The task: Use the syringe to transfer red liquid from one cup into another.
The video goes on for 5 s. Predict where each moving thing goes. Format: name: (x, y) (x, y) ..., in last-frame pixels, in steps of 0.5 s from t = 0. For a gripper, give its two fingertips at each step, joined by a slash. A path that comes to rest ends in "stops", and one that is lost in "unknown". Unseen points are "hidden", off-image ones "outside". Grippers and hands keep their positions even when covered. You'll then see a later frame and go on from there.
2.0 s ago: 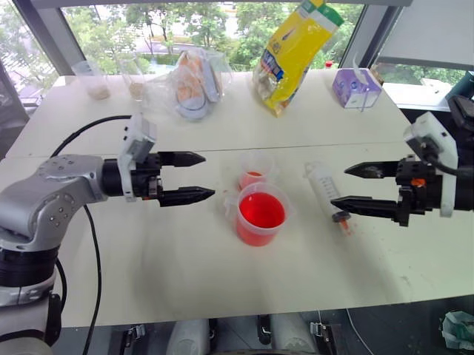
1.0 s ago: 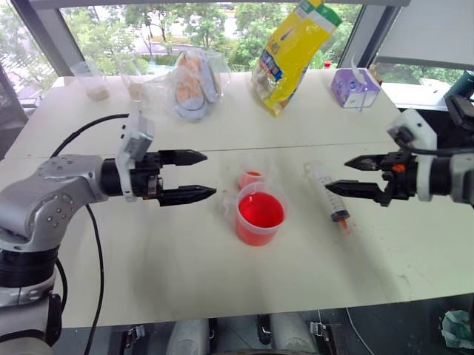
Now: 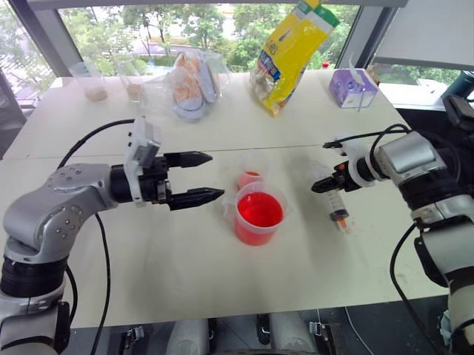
clear plastic syringe: (327, 195) (312, 162) (297, 129) (276, 137) (270, 157) (263, 176) (262, 180) (261, 182) (262, 181) (262, 178) (261, 175)
left gripper: (213, 158)/(225, 192) (218, 154)/(228, 188) (223, 150)/(230, 185) (233, 148)/(237, 185) (247, 149)/(248, 187) (262, 150)/(259, 190) (271, 152)/(274, 170) (271, 152)/(272, 156) (270, 148)/(272, 152) (269, 144)/(270, 147) (267, 138)/(269, 142)
right gripper: (315, 185)/(311, 189) (306, 149)/(293, 160) (297, 114)/(275, 130) (279, 122)/(257, 139) (271, 142)/(252, 159) (264, 162)/(248, 178) (263, 165)/(246, 181) stops

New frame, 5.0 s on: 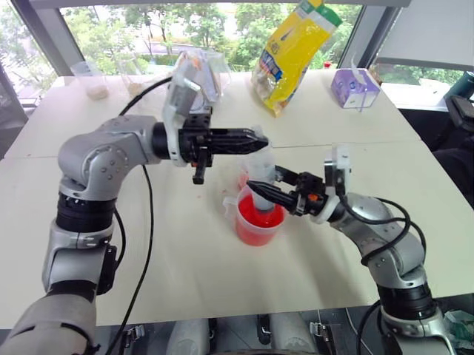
clear plastic syringe: (261, 175) (269, 158) (287, 87) (264, 108) (258, 120) (258, 121) (261, 122) (255, 126) (253, 129) (255, 126) (244, 130)
left gripper: (267, 138)/(269, 142) (242, 125)/(250, 158) (197, 95)/(209, 121) (203, 72)/(221, 96) (237, 51)/(256, 74) (249, 60)/(262, 81) (260, 73)/(262, 81) (253, 78)/(254, 87) (249, 86)/(251, 94) (252, 83)/(256, 92) (224, 64)/(241, 89)
right gripper: (264, 165)/(246, 182) (270, 149)/(251, 166) (289, 84)/(264, 98) (267, 101)/(248, 112) (261, 117)/(243, 127) (261, 118)/(243, 128) (264, 118)/(246, 129) (257, 120)/(239, 131) (255, 118)/(238, 129) (256, 114)/(239, 126) (247, 116)/(229, 129)

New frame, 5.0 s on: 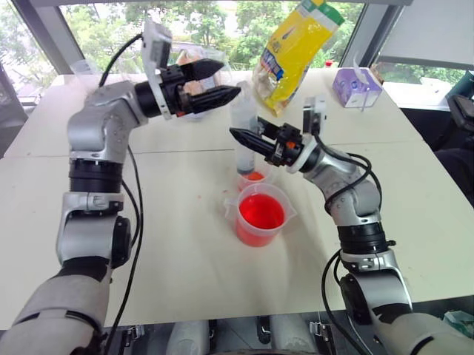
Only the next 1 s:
clear plastic syringe: (244, 130) (289, 146) (333, 162)
left gripper: (224, 64)/(241, 89) (218, 92)/(234, 118) (213, 119)/(226, 146)
right gripper: (247, 116)/(229, 129) (283, 133)/(272, 140) (319, 150)/(315, 151)

